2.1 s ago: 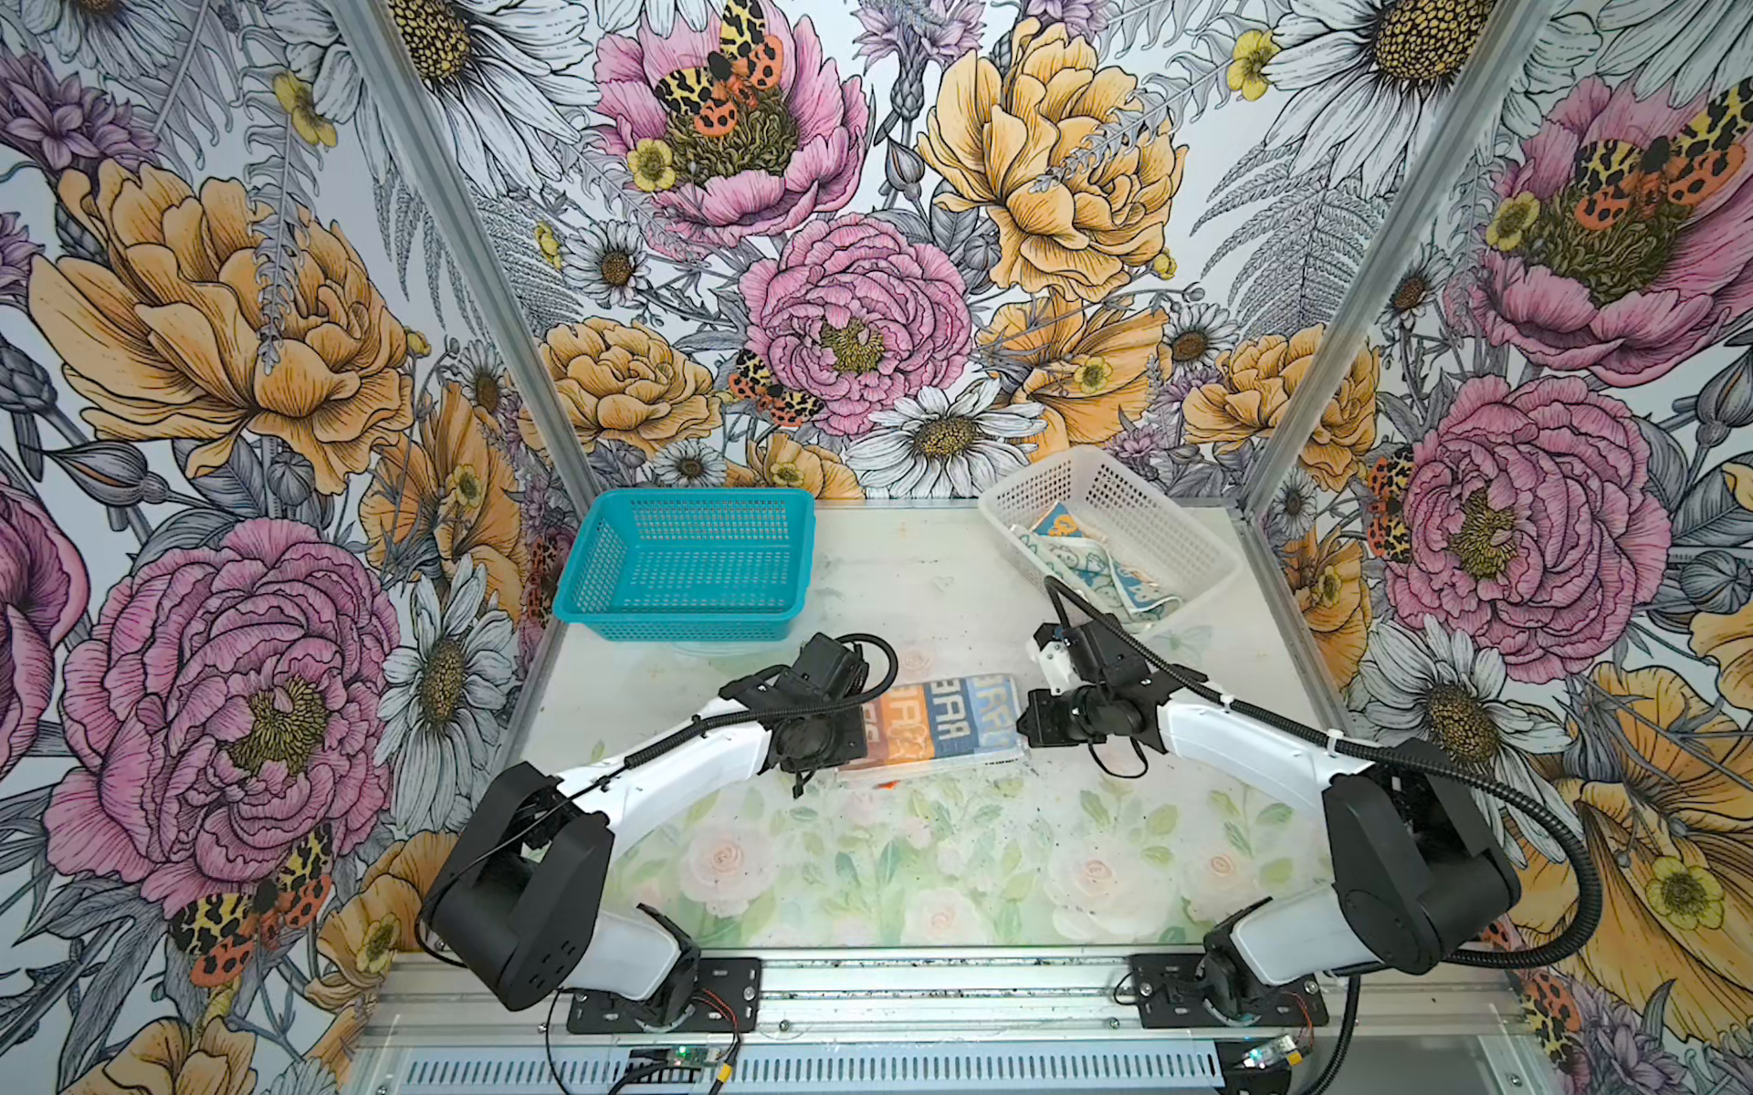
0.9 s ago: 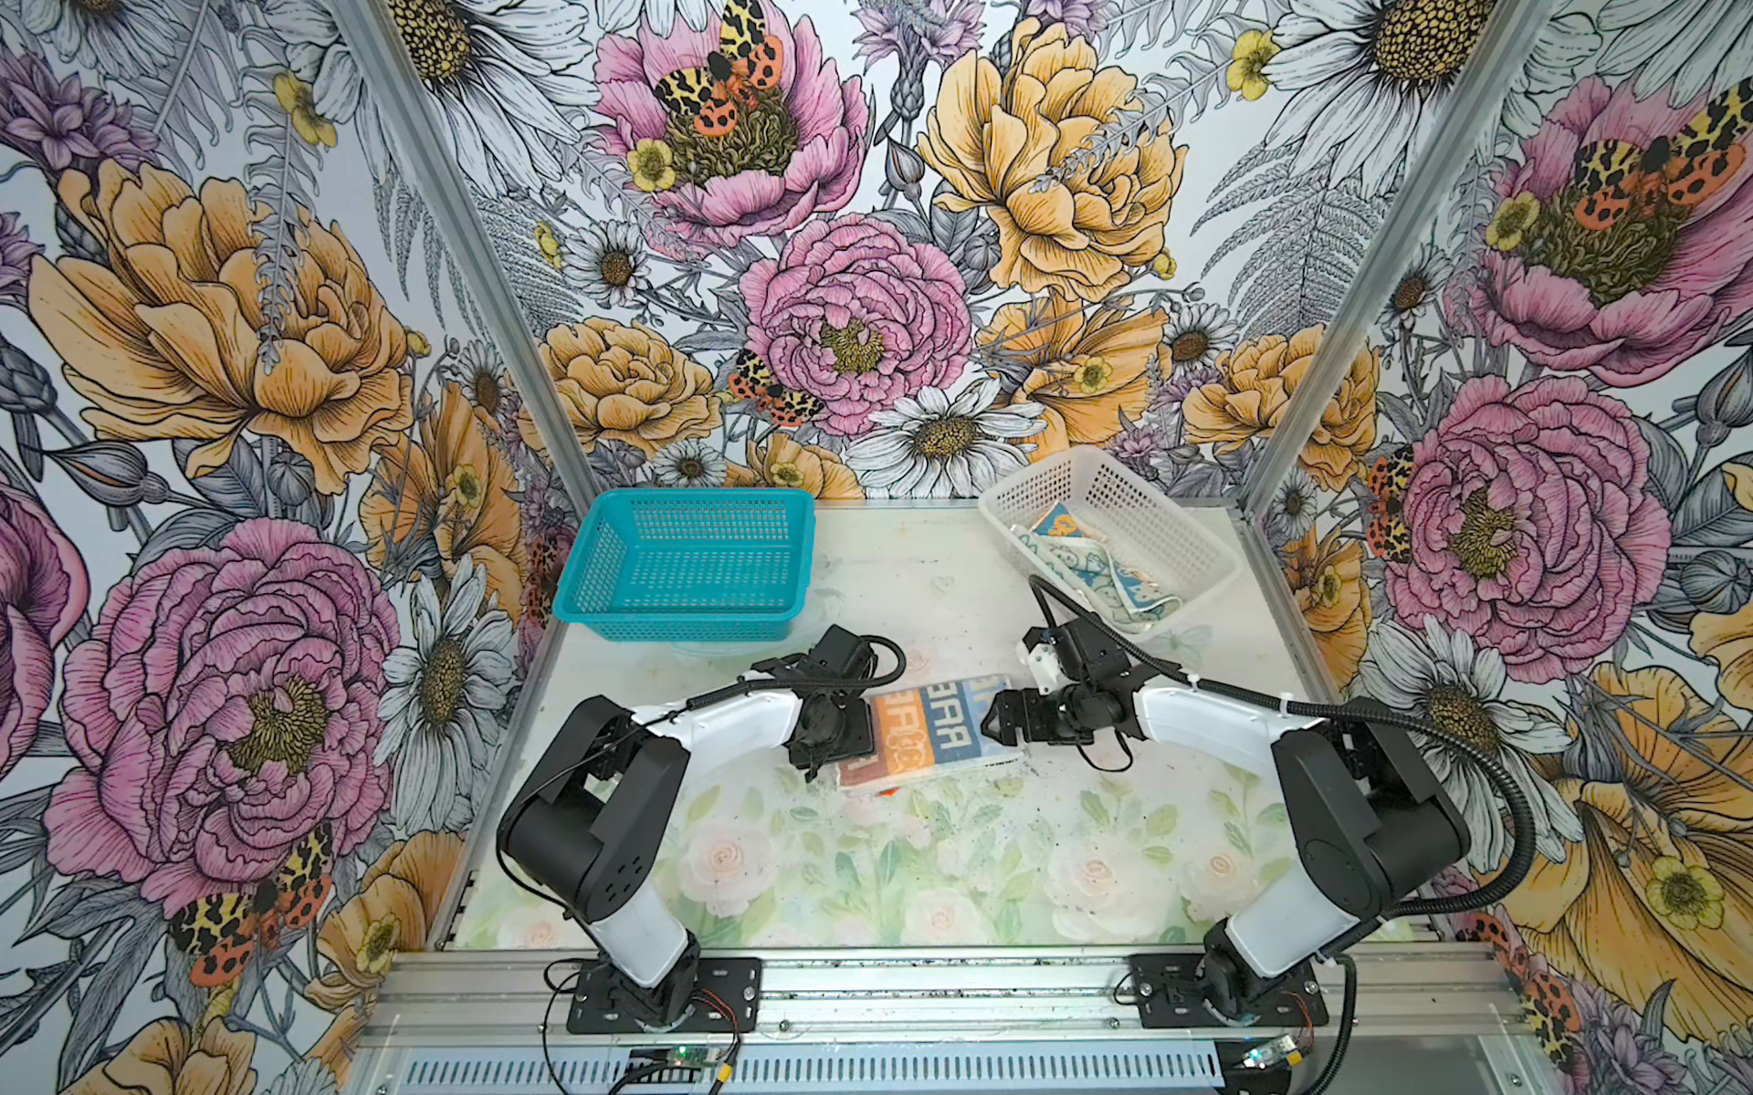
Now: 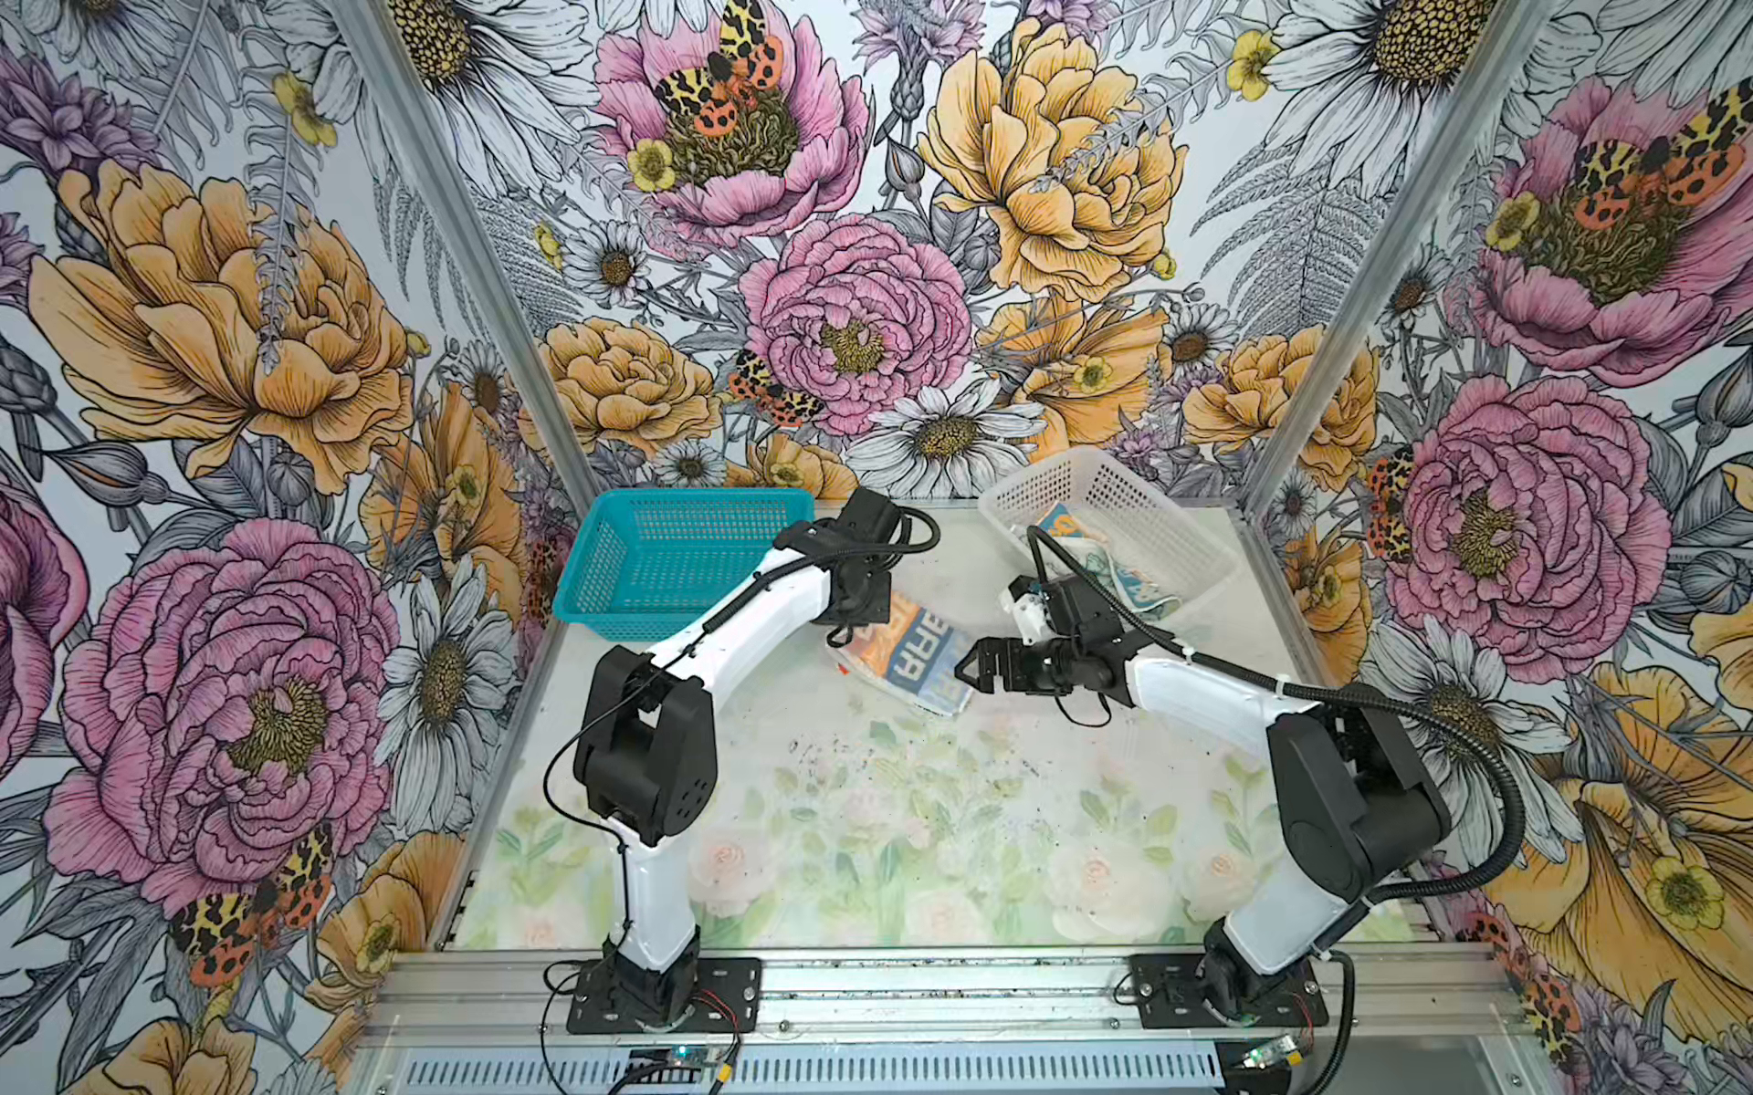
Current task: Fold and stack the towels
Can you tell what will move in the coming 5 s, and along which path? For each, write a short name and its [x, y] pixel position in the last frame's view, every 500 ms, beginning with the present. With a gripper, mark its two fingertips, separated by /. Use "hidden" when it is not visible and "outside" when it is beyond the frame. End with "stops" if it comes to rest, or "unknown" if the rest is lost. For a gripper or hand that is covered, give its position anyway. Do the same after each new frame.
orange and blue striped lettered towel: [909, 654] [824, 583] [799, 574] [773, 565] [736, 576] [716, 584] stops
blue and cream rabbit towel: [1098, 569] [1098, 569] [1098, 569] [1098, 569] [1098, 569] [1098, 569] [1098, 569] [1098, 569] [1098, 569] [1098, 565] [1017, 525]
left gripper: [857, 627]/[868, 619] [783, 564]/[797, 558] [755, 572]/[769, 565] [727, 579]/[741, 571] [703, 590]/[719, 582] [687, 596]/[705, 586] [679, 589]/[701, 578] [759, 556]/[781, 547] [905, 594]/[927, 579] [934, 583]/[952, 562] [875, 582]/[878, 540]
right gripper: [961, 657]/[967, 687] [956, 630]/[961, 657] [958, 626]/[964, 653] [961, 622]/[967, 649] [987, 598]/[993, 626] [1010, 556]/[1019, 585] [1074, 534]/[1079, 561] [1115, 550]/[1120, 575] [1117, 562]/[1125, 579] [1091, 522]/[1097, 534] [1019, 464]/[1024, 475]

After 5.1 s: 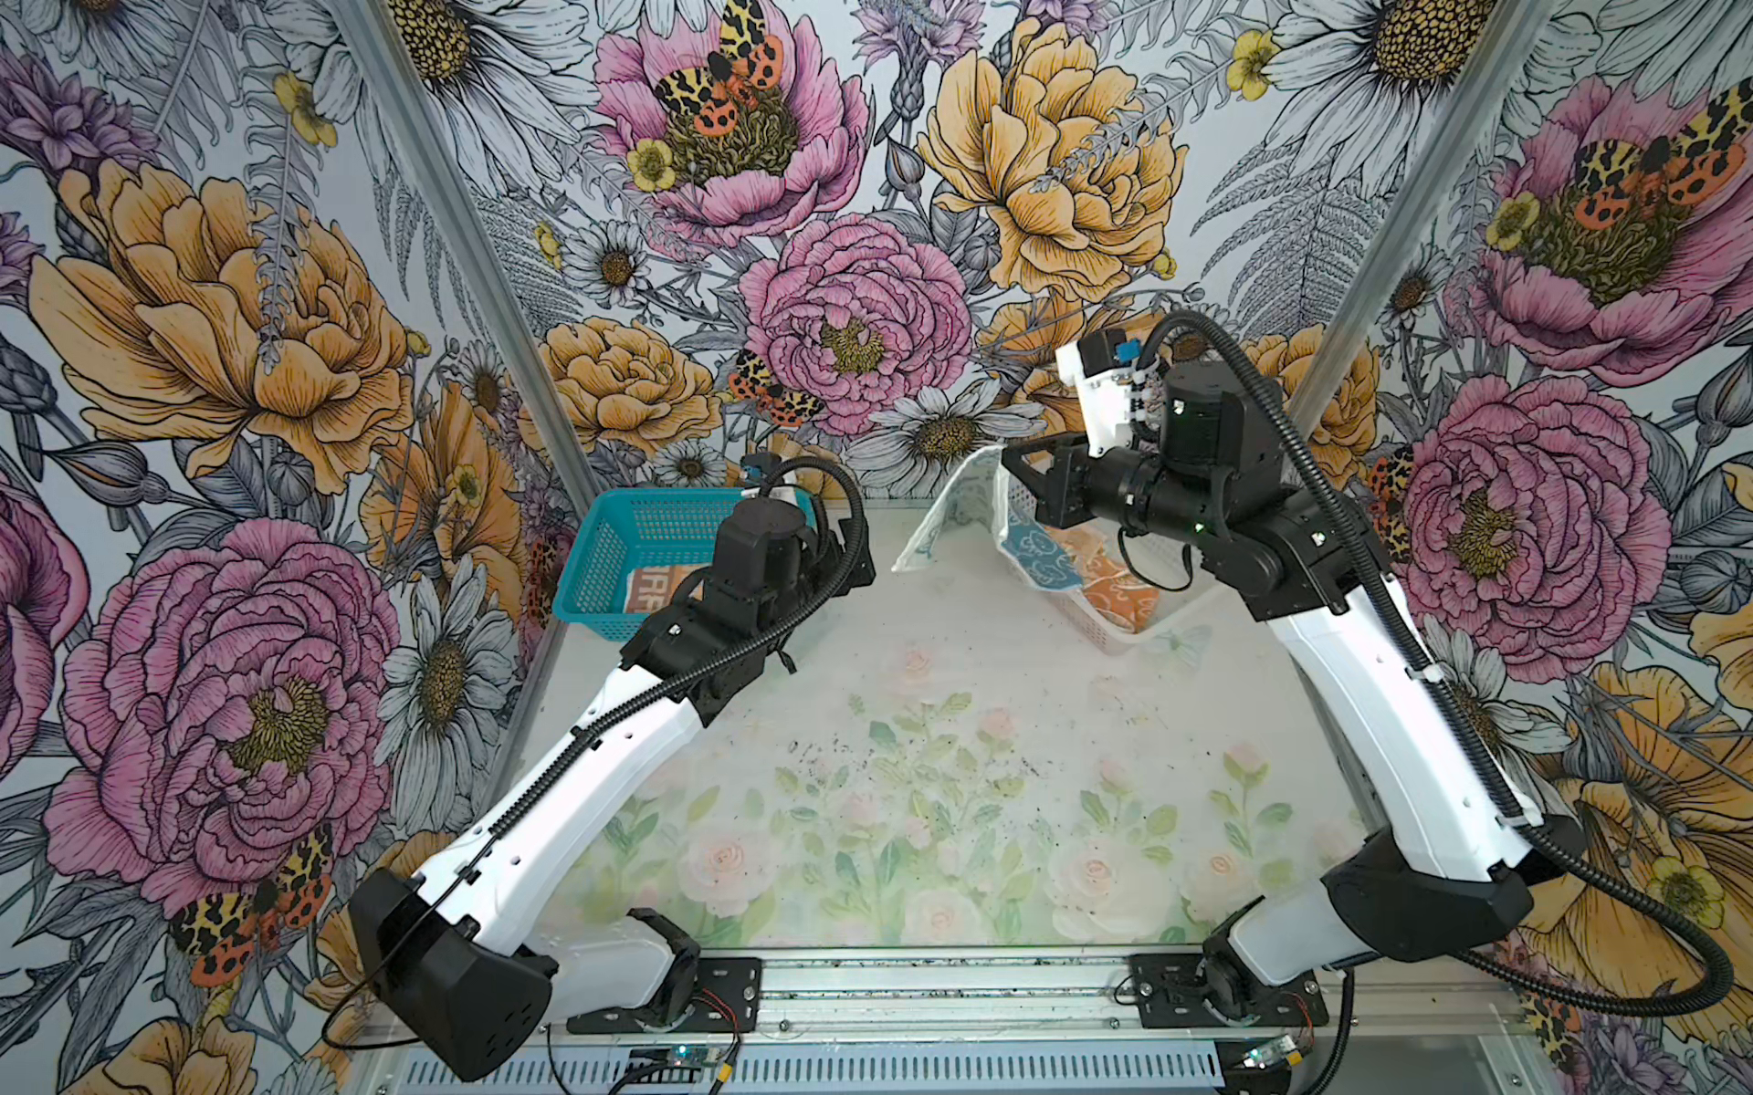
blue and cream rabbit towel: [997, 515] [974, 604] [981, 638] [989, 635] [991, 633] [1007, 633] [1016, 638] [1011, 635] [997, 638] [956, 654] [955, 660]
left gripper: [860, 583]/[860, 537] [869, 667]/[865, 626] [902, 703]/[896, 664] [887, 701]/[879, 662] [887, 703]/[877, 665] [961, 728]/[959, 692] [1000, 739]/[1000, 701] [986, 745]/[986, 714] [950, 725]/[950, 695] [891, 691]/[903, 677] [922, 698]/[927, 670]
right gripper: [1003, 452]/[1008, 463] [989, 662]/[992, 673] [993, 746]/[998, 759] [964, 761]/[972, 780] [967, 747]/[980, 775] [1057, 713]/[1061, 751] [1096, 690]/[1093, 728] [1082, 673]/[1079, 712] [1038, 679]/[1038, 709] [1008, 663]/[1011, 686] [1020, 657]/[1022, 678]

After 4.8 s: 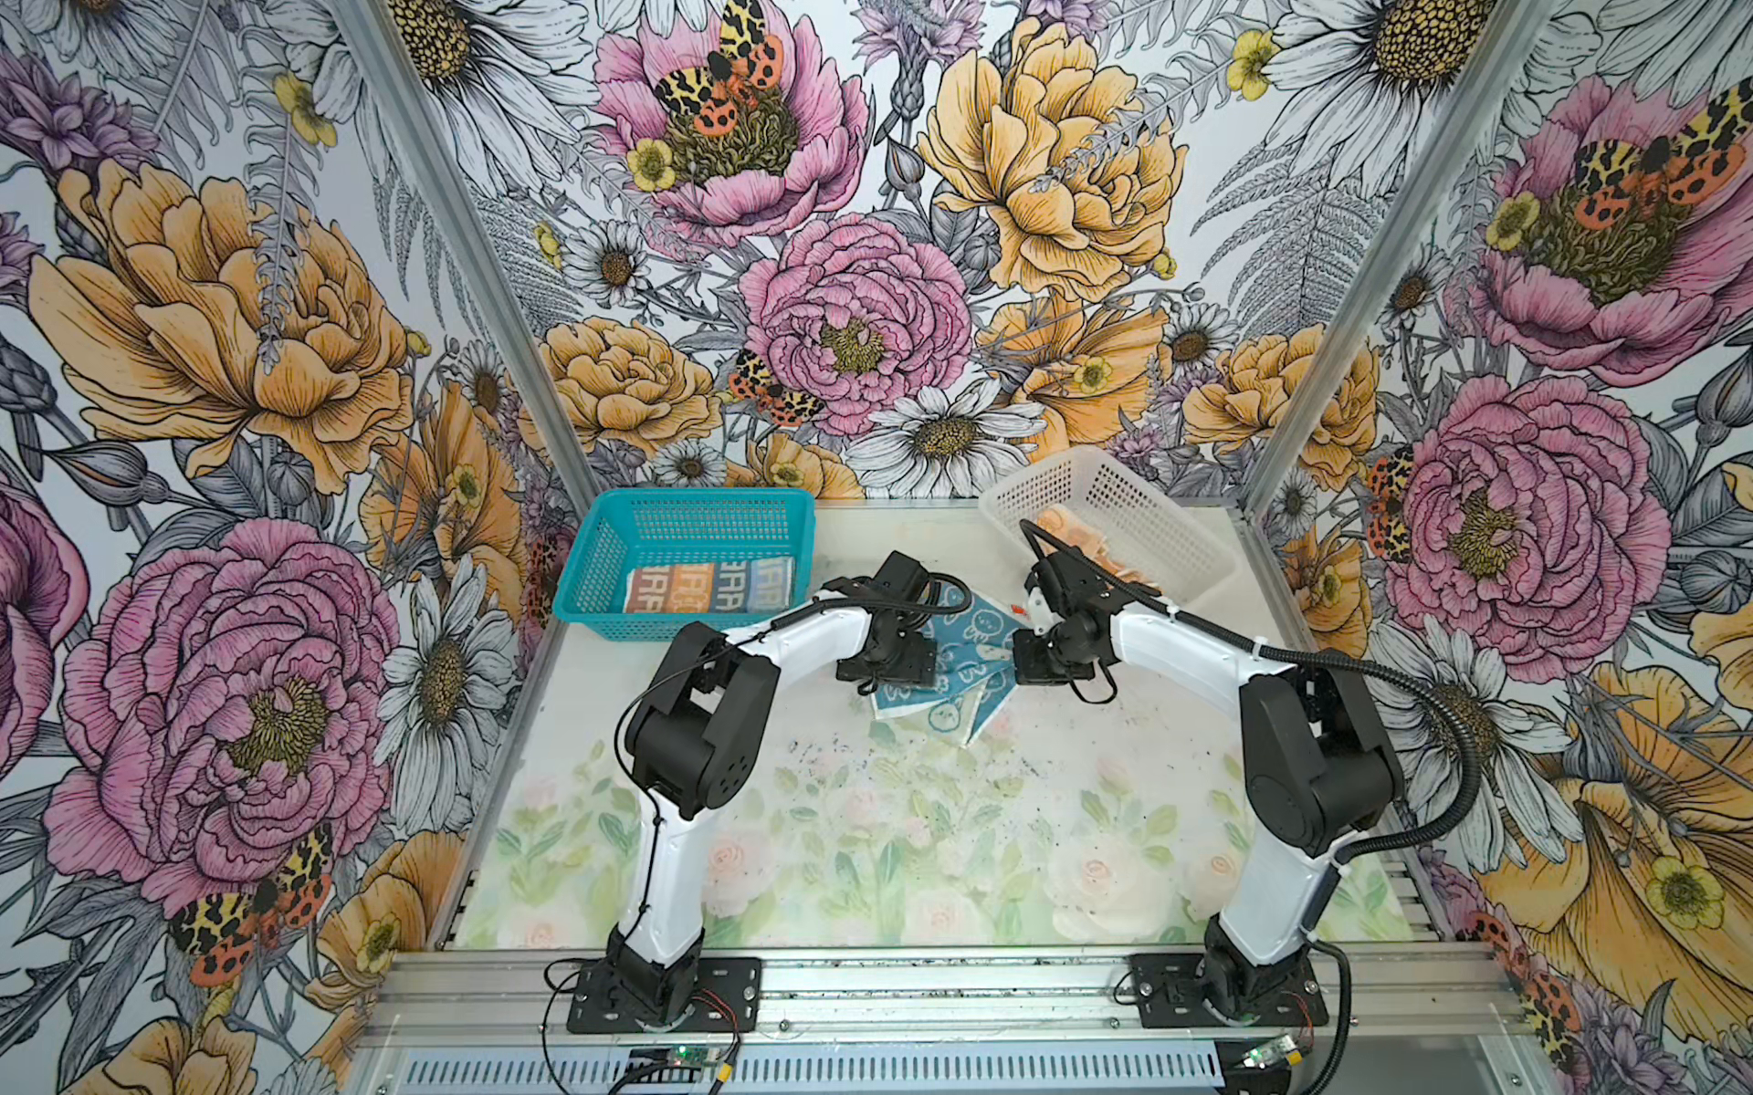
blue and cream rabbit towel: [953, 660] [959, 660] [959, 660] [959, 660] [956, 657] [985, 575] [943, 631] [915, 685] [917, 705] [915, 720] [915, 720]
left gripper: [920, 687]/[926, 660] [926, 714]/[929, 684] [912, 720]/[918, 698] [915, 720]/[920, 698] [898, 649]/[901, 638] [891, 522]/[895, 511] [859, 495]/[863, 485] [857, 543]/[858, 532] [857, 625]/[857, 614] [848, 684]/[848, 673] [846, 714]/[846, 704]
right gripper: [1016, 657]/[1019, 679] [1024, 657]/[1027, 676] [1024, 660]/[1027, 679] [1024, 660]/[1027, 679] [1030, 621]/[1030, 635] [1112, 516]/[1114, 528] [1079, 498]/[1082, 509] [1024, 534]/[1027, 545] [1006, 621]/[1009, 632] [999, 684]/[1002, 695] [998, 707]/[1001, 718]

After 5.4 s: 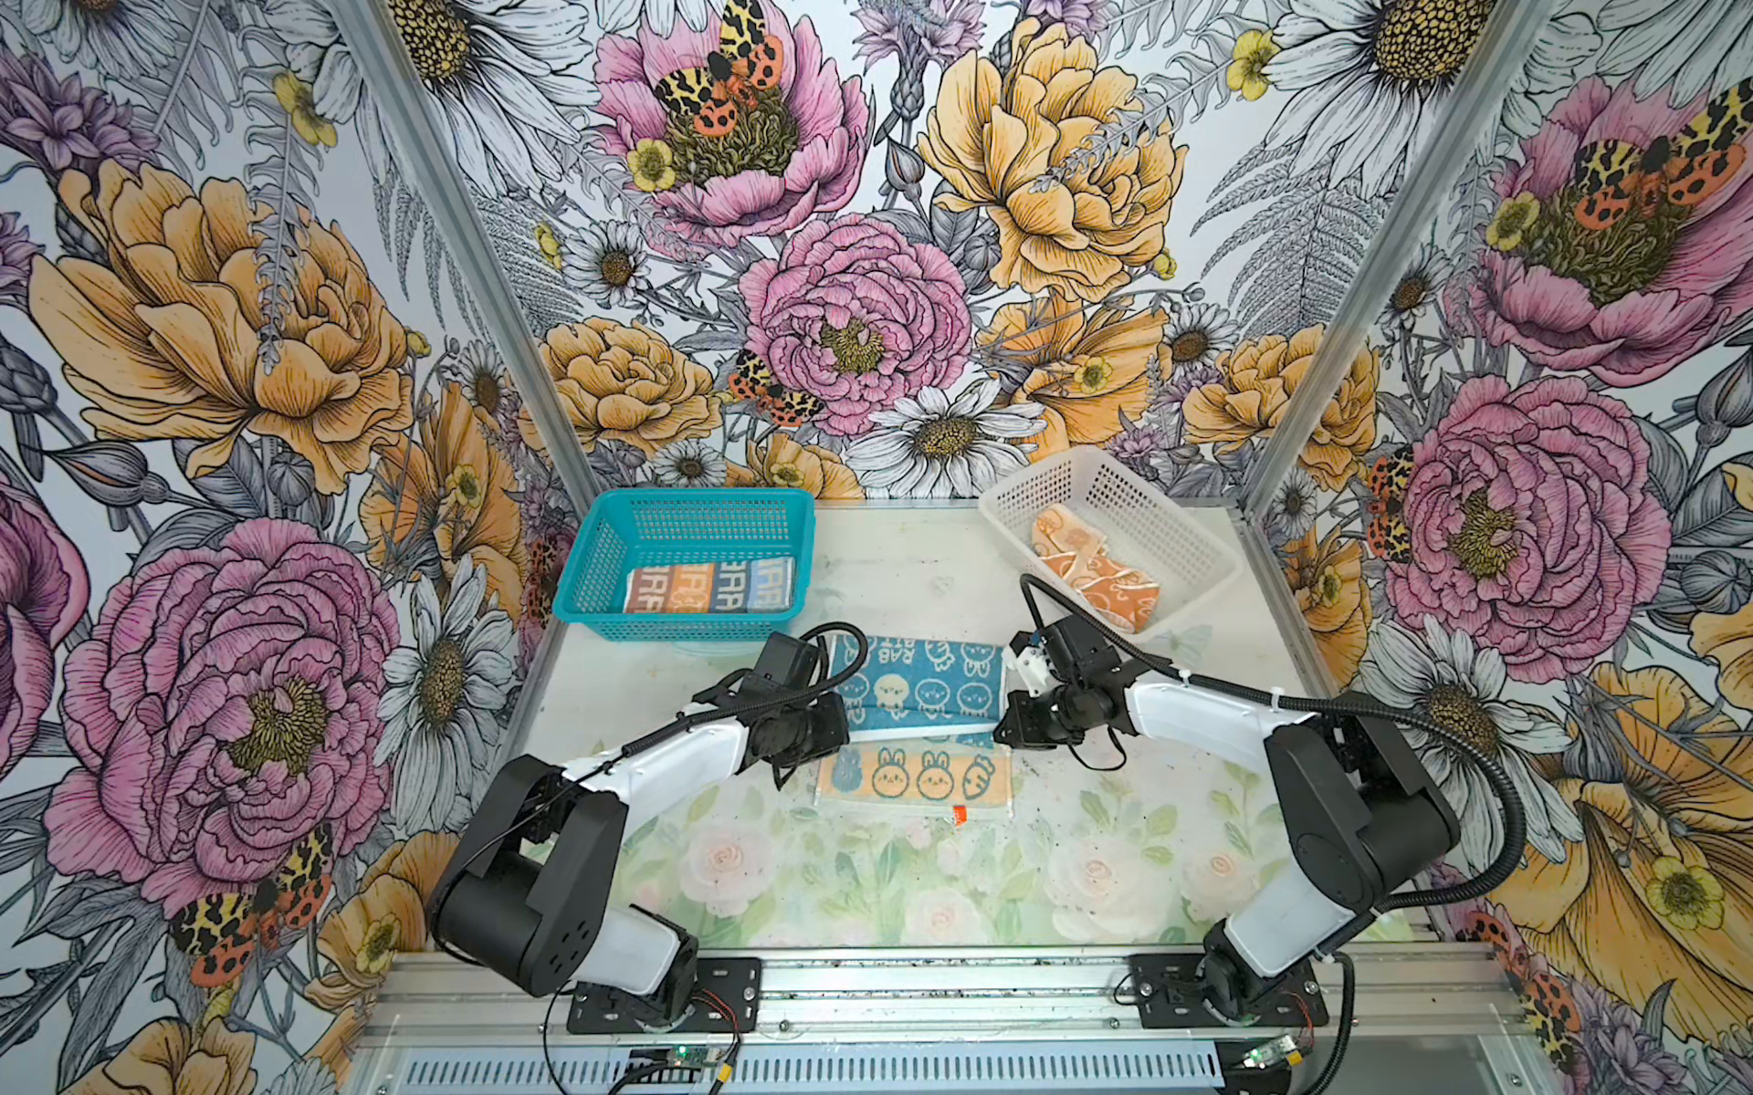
left gripper: [844, 739]/[844, 728] [839, 747]/[839, 736] [841, 783]/[841, 773] [836, 791]/[836, 777] [843, 774]/[839, 749] [859, 743]/[848, 707] [881, 712]/[867, 673] [907, 681]/[893, 644] [928, 667]/[915, 631] stops
right gripper: [997, 725]/[1000, 736] [1001, 741]/[1004, 752] [1003, 781]/[1005, 792] [1006, 789]/[1008, 803] [1002, 783]/[1004, 803] [993, 771]/[993, 797] [997, 745]/[998, 774] [1011, 710]/[1013, 741] [1015, 731]/[1019, 763] [1018, 760]/[1022, 792] [1025, 763]/[1029, 796]

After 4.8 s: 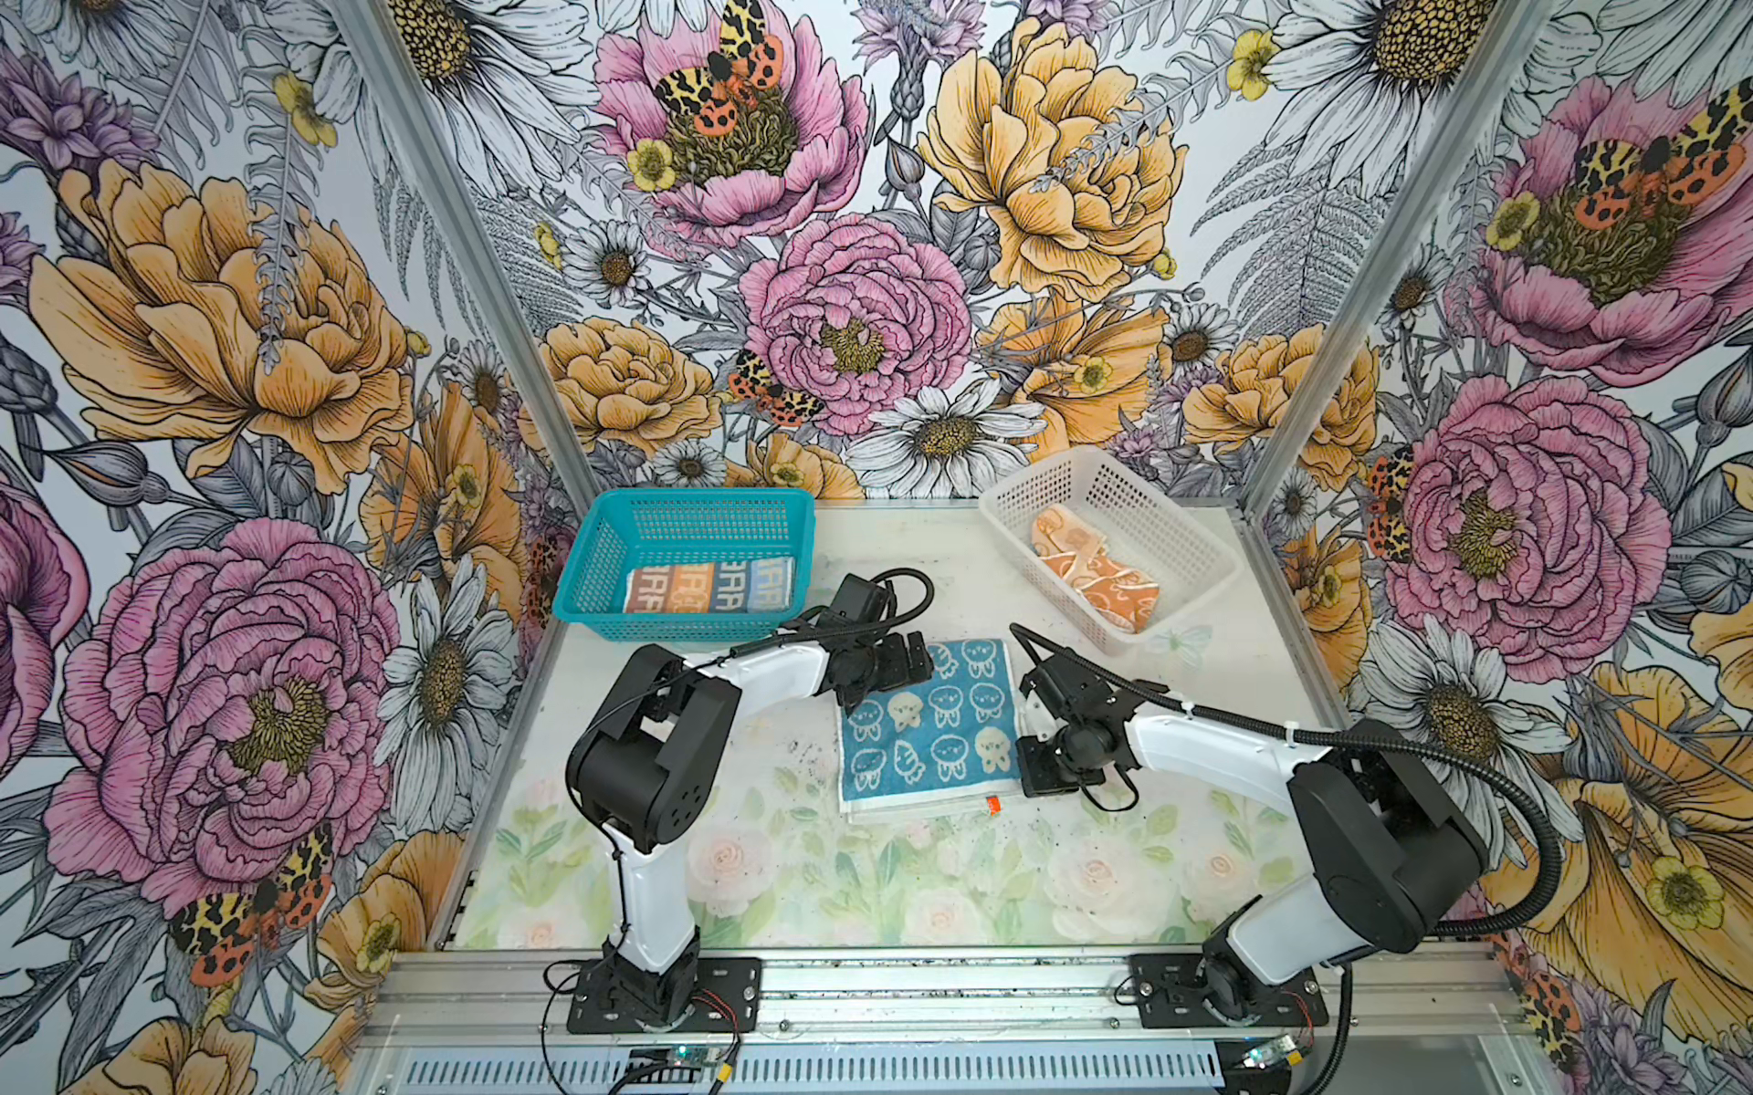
left gripper: [931, 676]/[920, 641] [930, 678]/[920, 641] [930, 681]/[921, 643] [935, 694]/[925, 656] [940, 707]/[930, 668] [944, 720]/[931, 682] [937, 698]/[925, 658] [930, 681]/[919, 641] [919, 683]/[910, 646] [902, 686]/[896, 651] [882, 693]/[879, 657]
right gripper: [1022, 758]/[1027, 794] [1029, 769]/[1032, 800] [1032, 768]/[1032, 796] [1018, 723]/[1018, 750] [1003, 678]/[1003, 705] [997, 668]/[999, 694] [990, 650]/[992, 673] [986, 635]/[988, 657] stops

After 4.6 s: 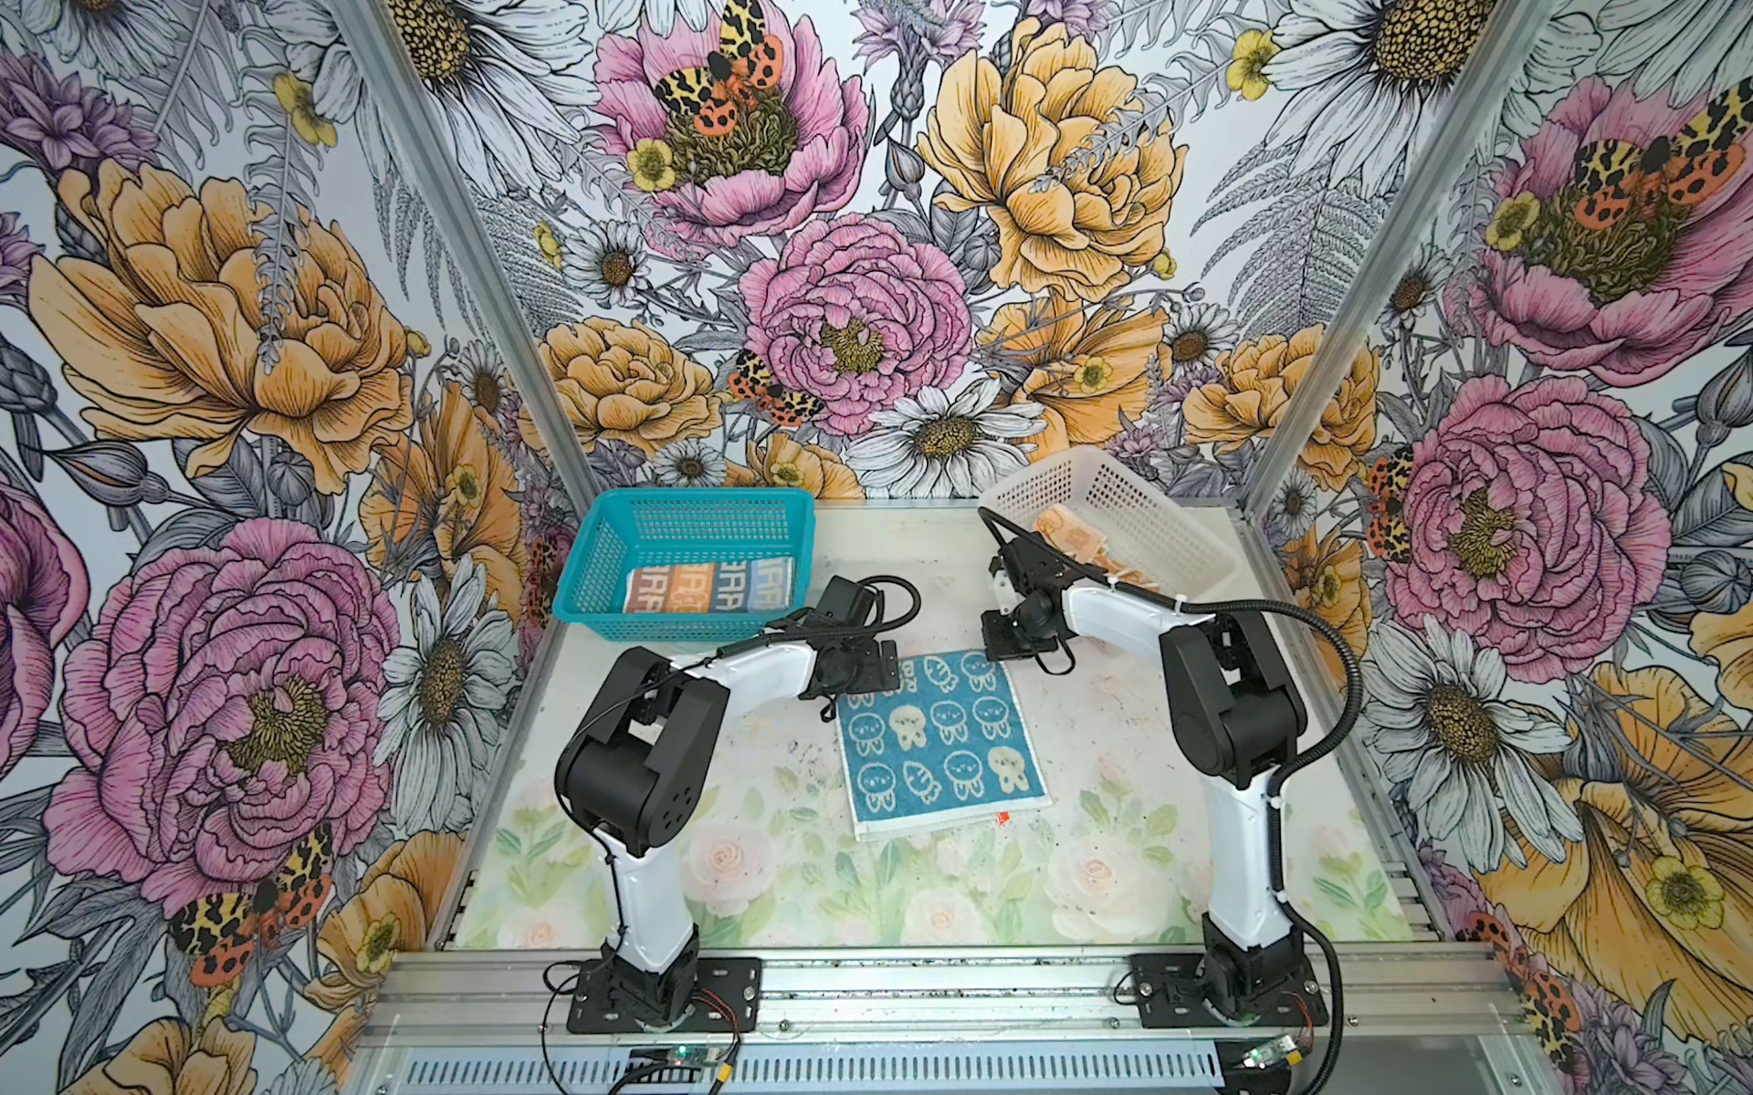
left gripper: [898, 687]/[893, 652] [880, 692]/[877, 658] [868, 690]/[868, 662] [858, 690]/[861, 668] [853, 689]/[856, 672] [854, 681]/[857, 667] [857, 689]/[860, 675] [857, 737]/[860, 724] [855, 764]/[858, 750] [847, 719]/[849, 701] [849, 750]/[849, 725]
right gripper: [986, 638]/[989, 657] [986, 638]/[989, 657] [986, 638]/[989, 657] [986, 640]/[989, 657] [986, 643]/[989, 658] [992, 644]/[994, 658] [1008, 652]/[1011, 666] [1016, 696]/[1019, 710] [1016, 725]/[1019, 739] [1007, 682]/[1009, 696] [1013, 693]/[1013, 712]

